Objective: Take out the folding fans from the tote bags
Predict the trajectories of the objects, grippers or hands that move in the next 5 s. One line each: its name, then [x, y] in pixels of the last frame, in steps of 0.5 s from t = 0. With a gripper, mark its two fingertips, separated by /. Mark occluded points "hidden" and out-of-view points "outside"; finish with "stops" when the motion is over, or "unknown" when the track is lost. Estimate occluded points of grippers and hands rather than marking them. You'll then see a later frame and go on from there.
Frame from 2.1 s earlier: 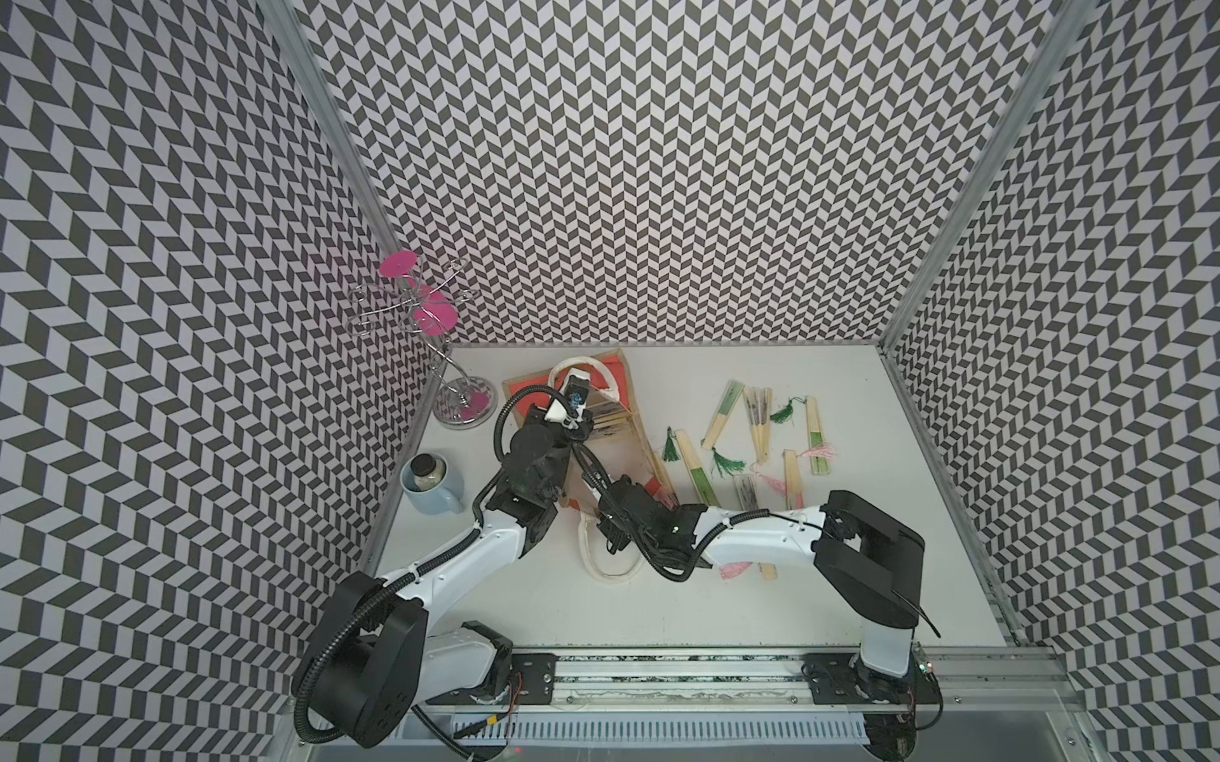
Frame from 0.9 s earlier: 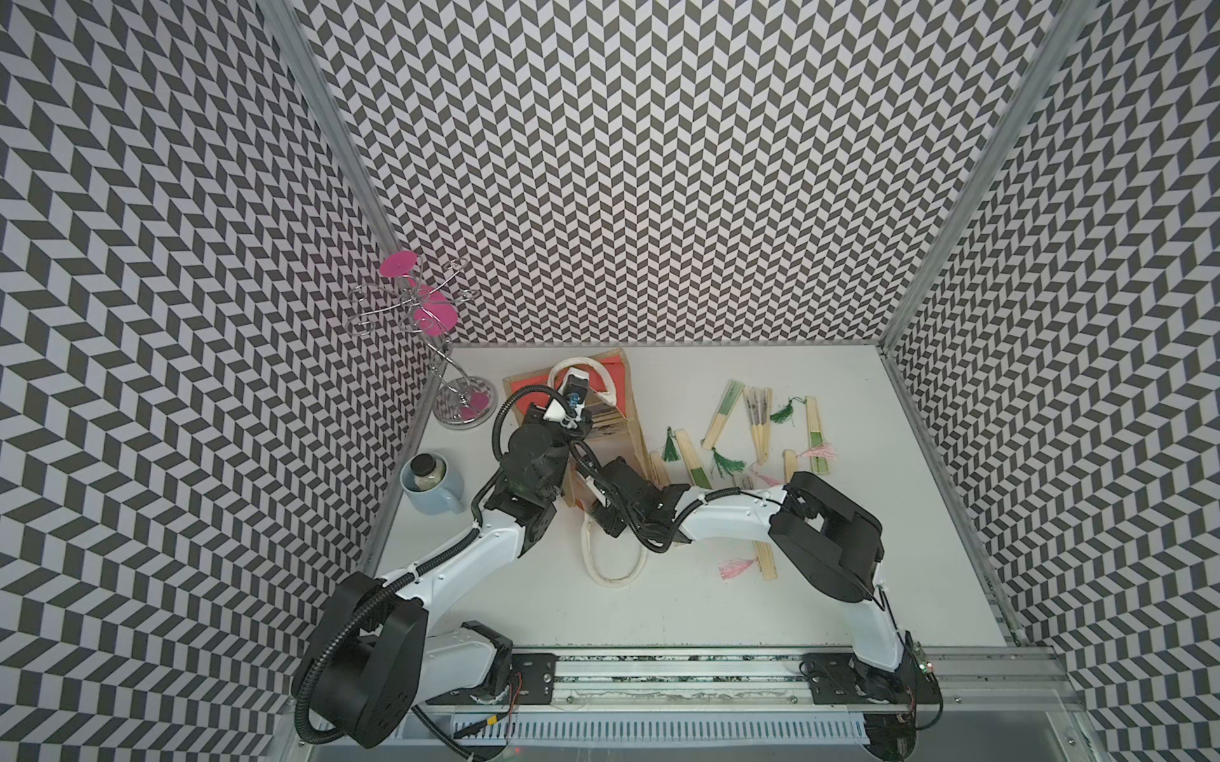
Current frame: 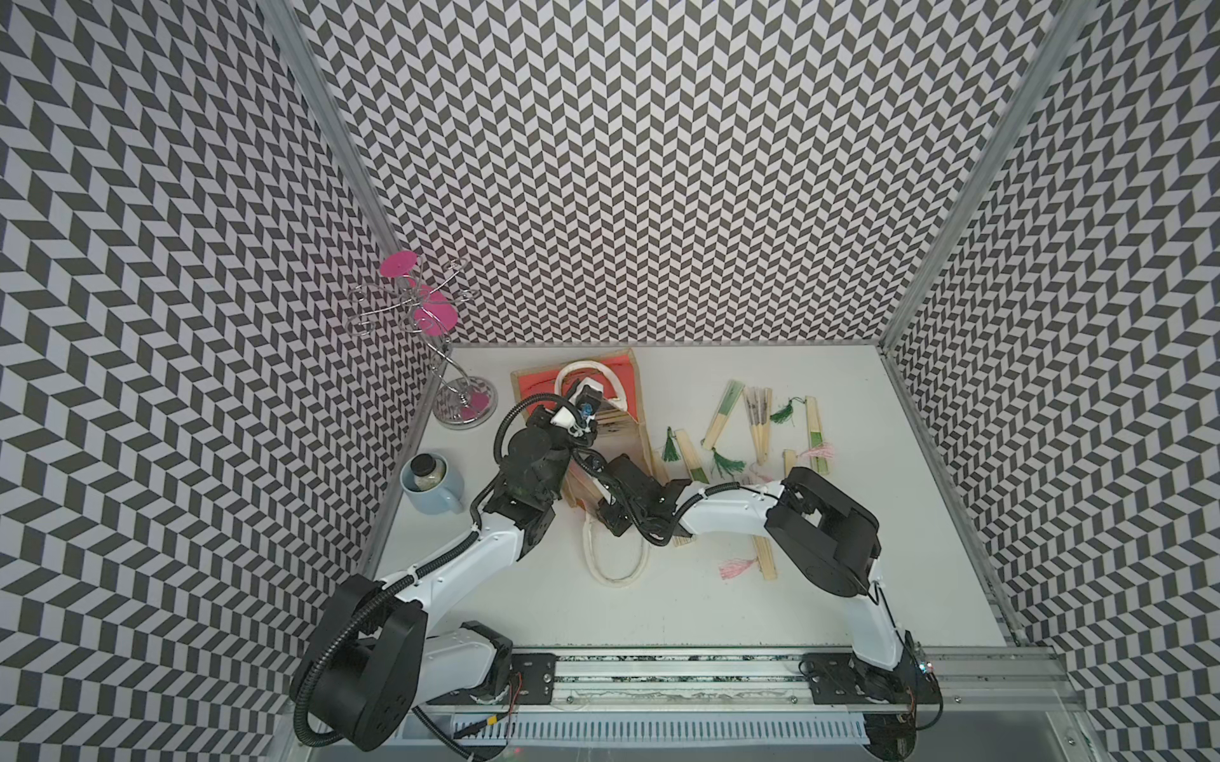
pink folding fan: hidden hidden hidden [657, 459] [754, 439] [855, 431] [865, 459] [856, 478] stops
right gripper: [587, 469]/[597, 463] [606, 476]/[615, 470] [633, 488]/[640, 482] [677, 498]/[685, 492] [759, 479]/[768, 476] [842, 463]/[851, 464] [850, 480]/[859, 482] [844, 495]/[854, 497] [830, 479]/[848, 493] [792, 456]/[803, 482] [726, 465]/[737, 491]

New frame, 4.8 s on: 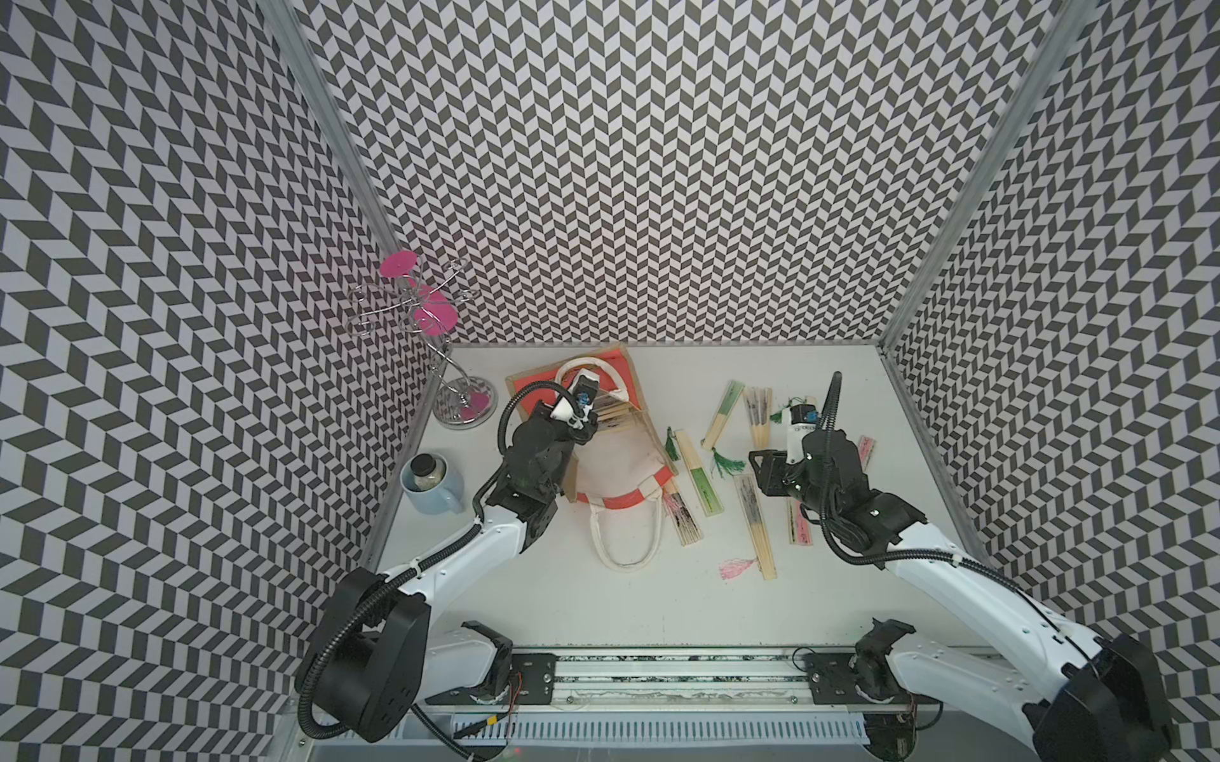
right gripper: [749, 455]/[759, 484] [690, 480]/[705, 503] [654, 495]/[671, 505] [629, 495]/[644, 490] [614, 479]/[629, 473] [606, 467]/[621, 459] [626, 469]/[641, 462] [631, 463]/[645, 457] [632, 459]/[646, 452] [627, 461]/[644, 453] [623, 466]/[640, 458]

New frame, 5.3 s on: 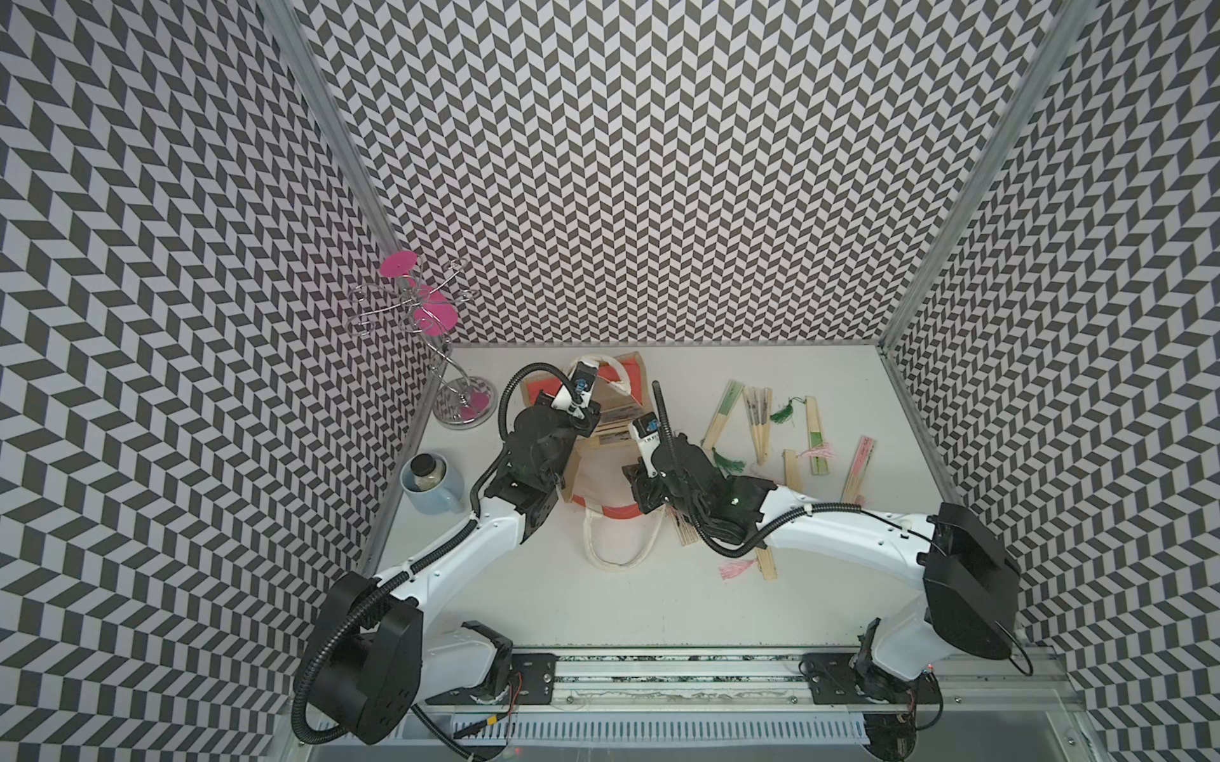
red and burlap tote bag: [599, 432] [599, 432] [599, 432] [602, 432] [604, 436] [604, 429] [606, 425] [613, 425] [623, 425] stops
left gripper: [587, 381]/[595, 385] [587, 381]/[595, 385] [585, 381]/[593, 385] [585, 375]/[593, 379] [585, 381]/[593, 385] [579, 412]/[584, 418] [574, 434]/[578, 442] [570, 433]/[573, 441] [566, 422]/[570, 430] stops
right gripper: [621, 469]/[639, 461] [618, 478]/[635, 469] [621, 476]/[639, 467] [604, 493]/[621, 482] [602, 455]/[620, 446] [592, 451]/[602, 440] [584, 446]/[590, 435] [587, 442]/[594, 430] stops

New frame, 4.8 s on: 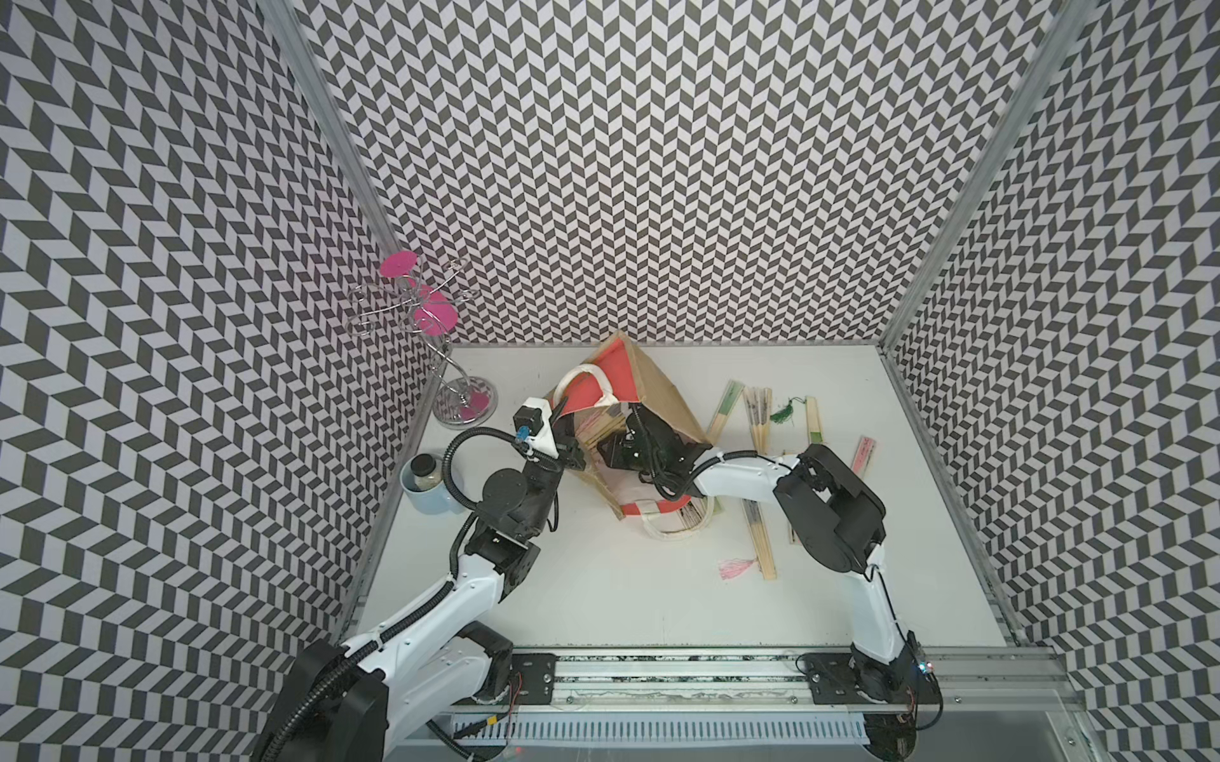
red and burlap tote bag: [629, 425] [623, 425] [623, 427] [622, 425] [631, 414] [642, 411] [640, 413] [628, 415] [605, 412] [600, 414] [550, 408]
grey patterned folding fan: hidden hidden hidden hidden hidden [618, 423] [616, 430] [614, 431] [615, 413] [626, 422] [651, 423]
left gripper: [566, 419]/[570, 427] [574, 427]/[579, 434] [595, 440]/[600, 448] [592, 440]/[597, 448] [579, 413]/[586, 419] [567, 383]/[574, 387] [562, 371]/[570, 373] [562, 369]/[570, 371] [568, 383]/[576, 387] [565, 352]/[573, 355] [551, 344]/[559, 348]
right gripper: [597, 450]/[604, 436] [589, 440]/[597, 427] [593, 446]/[599, 434] [593, 444]/[599, 433] [599, 427]/[606, 416] [613, 437]/[620, 424] [615, 449]/[623, 436] [610, 452]/[619, 442] [597, 437]/[603, 430] [603, 461]/[610, 455] [626, 474]/[632, 466]

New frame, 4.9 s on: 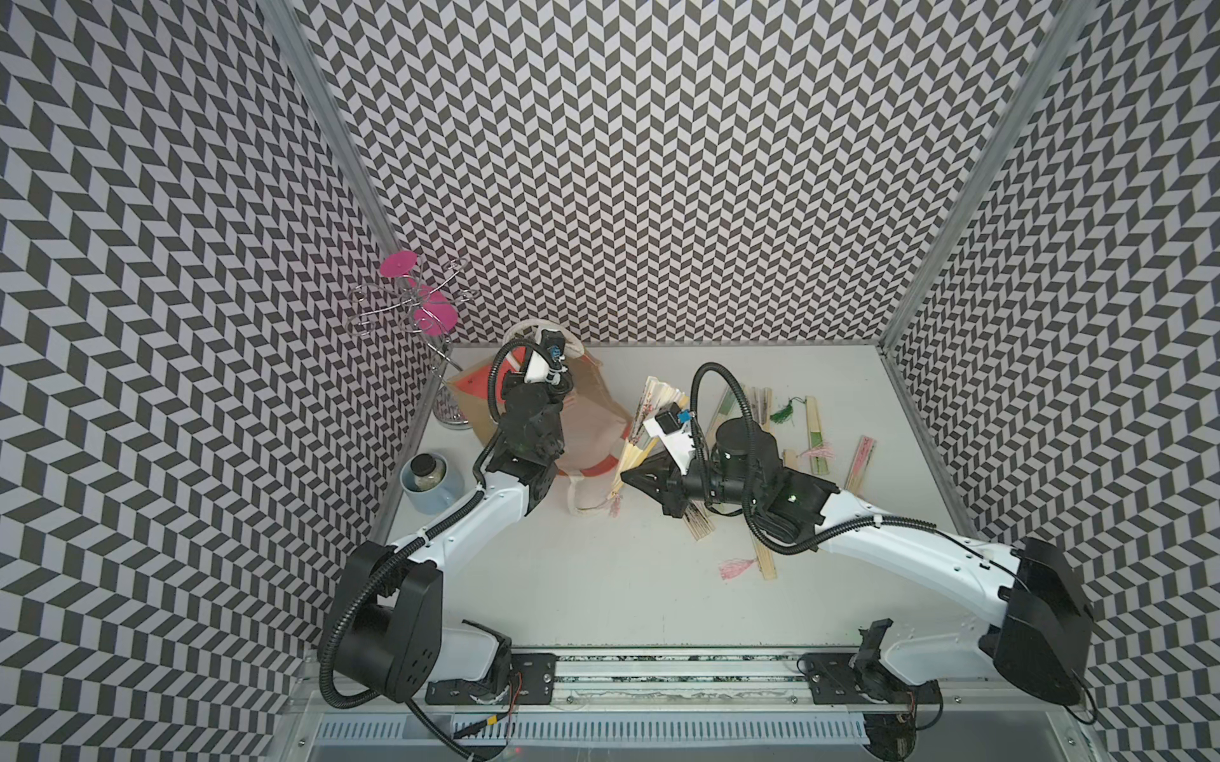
red and burlap tote bag: [545, 408] [569, 408] [524, 399] [522, 396] [515, 399] [528, 400] [546, 409] [573, 421] [593, 440] [598, 450] [594, 439]
grey patterned folding fan: [646, 425] [670, 415] [670, 429] [649, 467] [637, 488] [635, 491] [635, 491] [635, 491] hidden hidden hidden
left gripper: [553, 345]/[560, 349] [543, 343]/[551, 347] [514, 341]/[522, 345] [493, 338]/[501, 340] [491, 337]/[499, 339] [498, 339]/[506, 341] [518, 342]/[525, 344] [547, 354]/[554, 357] [573, 378]/[579, 383] [587, 397]/[592, 404] [595, 408]/[599, 415]
right gripper: [621, 476]/[627, 469] [644, 464]/[651, 458] [656, 472]/[665, 467] [644, 502]/[653, 498] [630, 516]/[645, 511] [642, 486]/[658, 479] [642, 460]/[658, 451] [593, 464]/[609, 455] [584, 476]/[600, 466] [585, 469]/[600, 459] [578, 461]/[593, 451]

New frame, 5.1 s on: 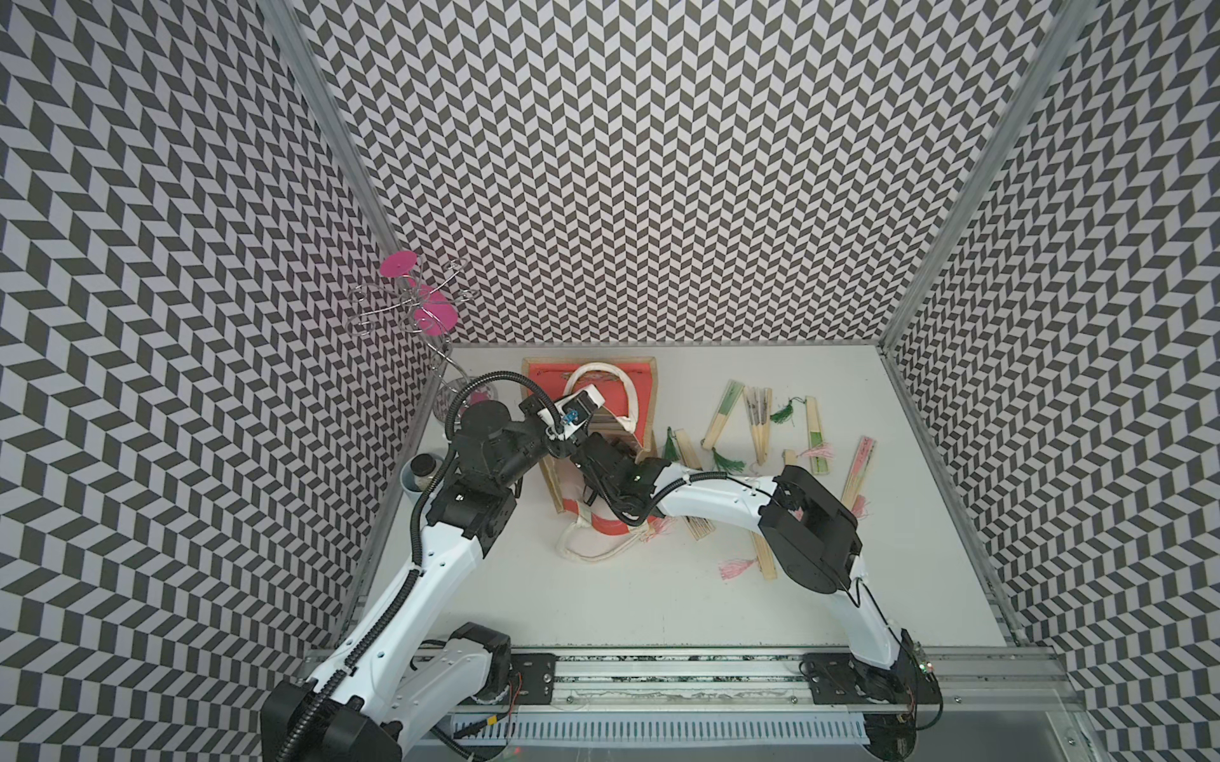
red and burlap tote bag: [593, 436] [602, 431] [602, 417] [603, 414] [610, 427] [615, 442] [607, 429] [586, 415] stops
pale bamboo folding fan: hidden hidden hidden hidden hidden hidden [604, 444] [631, 416] [732, 348] [677, 369] [650, 381]
left gripper: [597, 410]/[600, 417] [608, 425]/[612, 434] [614, 431]/[610, 457] [614, 435]/[611, 471] [613, 400]/[615, 428] [598, 381]/[604, 391] [583, 357]/[589, 365] [565, 347]/[573, 352] [560, 347]/[567, 350] stops
right gripper: [576, 459]/[591, 450] [574, 459]/[589, 450] [579, 459]/[593, 450] [585, 462]/[595, 455] [591, 459]/[598, 453] [606, 475]/[614, 470] [616, 479]/[624, 473] [642, 460]/[652, 455] [718, 400]/[729, 398] [677, 402]/[686, 400] [650, 408]/[661, 404]

